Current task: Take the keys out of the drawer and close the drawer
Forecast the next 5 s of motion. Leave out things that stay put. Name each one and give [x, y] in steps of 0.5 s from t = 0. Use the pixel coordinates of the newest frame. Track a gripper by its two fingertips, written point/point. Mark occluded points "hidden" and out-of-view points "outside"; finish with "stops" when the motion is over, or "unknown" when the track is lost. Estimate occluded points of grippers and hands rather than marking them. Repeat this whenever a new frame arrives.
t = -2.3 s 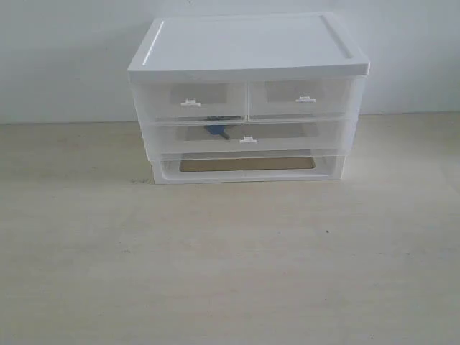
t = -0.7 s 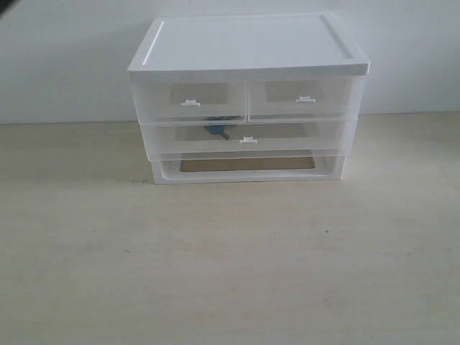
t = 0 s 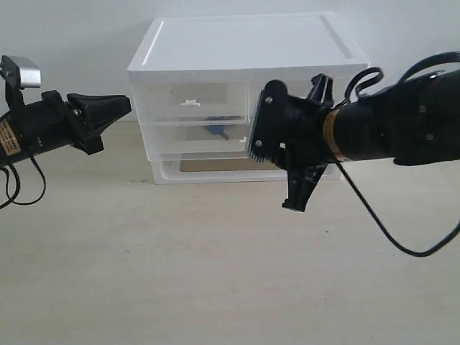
bunch of keys with blue tag: [218, 127] [218, 127] [218, 127] hidden hidden [216, 142] [217, 167] [215, 171] [216, 172] [218, 171] [220, 171]
wide clear plastic drawer: [248, 132] [248, 132] [248, 132] [248, 132] [248, 132] [248, 150] [251, 172] [249, 175] [251, 175] [254, 175] [256, 175]
robot's left gripper: [131, 101]/[132, 102] [153, 105]/[154, 106] [153, 106]/[154, 108] [153, 106]/[154, 107] [151, 107]/[153, 108] [151, 106]/[153, 107] [156, 106]/[158, 107] [154, 101]/[156, 102] [181, 101]/[182, 102] [191, 96]/[192, 97] [192, 94]/[193, 95]
robot's right gripper: [269, 157]/[274, 137] [253, 160]/[259, 128] [252, 160]/[254, 136] [254, 141]/[254, 139] [252, 152]/[252, 151] [255, 181]/[255, 180] [258, 214]/[258, 213] [253, 211]/[253, 210] [253, 210]/[253, 209] [260, 208]/[260, 207] [232, 219]/[241, 181]

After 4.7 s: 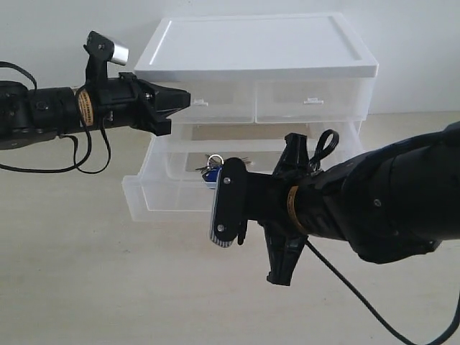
bunch of keys with blue tag: [219, 171] [220, 172] [220, 172] [221, 172] [220, 170] [216, 160] [212, 150] [210, 111] [223, 154] [229, 244] [231, 257]
robot's left gripper: [191, 96]/[192, 97] [193, 94]/[194, 95] [178, 82]/[179, 83] [174, 72]/[175, 73] stops
robot's right gripper: [258, 209]/[258, 209] [217, 196]/[235, 157] [230, 115]/[261, 95] [198, 150]/[225, 138] [198, 181]/[233, 156] [210, 177]/[230, 160] [218, 161]/[219, 159] [219, 103]/[220, 101] [232, 138]/[234, 136] [249, 258]/[250, 256] [246, 254]/[248, 251]

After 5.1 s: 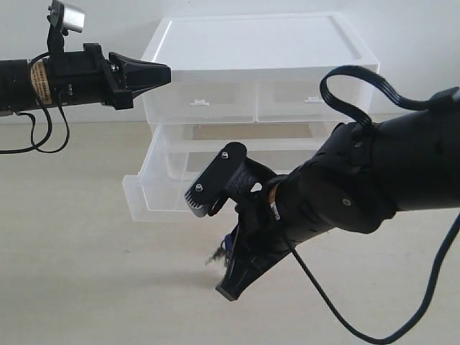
bunch of keys with blue tag: [231, 256] [226, 273] [226, 273] [226, 273] [226, 273] [226, 273] [223, 268] [215, 256] [212, 251] stops
wide clear plastic drawer: [256, 175] [256, 175] [258, 172] [254, 151] [254, 133] stops
robot's left gripper: [173, 72]/[174, 73] [173, 72]/[174, 73] [173, 72]/[174, 73] [174, 78]/[175, 78] [173, 76]/[174, 77] [173, 76]/[174, 77] [173, 76]/[174, 77] [173, 76]/[174, 77] [168, 57]/[169, 58] [30, 42]/[33, 43] outside
robot's right gripper: [237, 252]/[245, 240] [247, 265]/[247, 263] [267, 215]/[267, 215] [274, 170]/[274, 170] [271, 133]/[271, 133] [260, 148]/[260, 148] [237, 281]/[237, 281] [237, 249]/[237, 249] [236, 180]/[236, 180] [363, 111]/[363, 111] outside

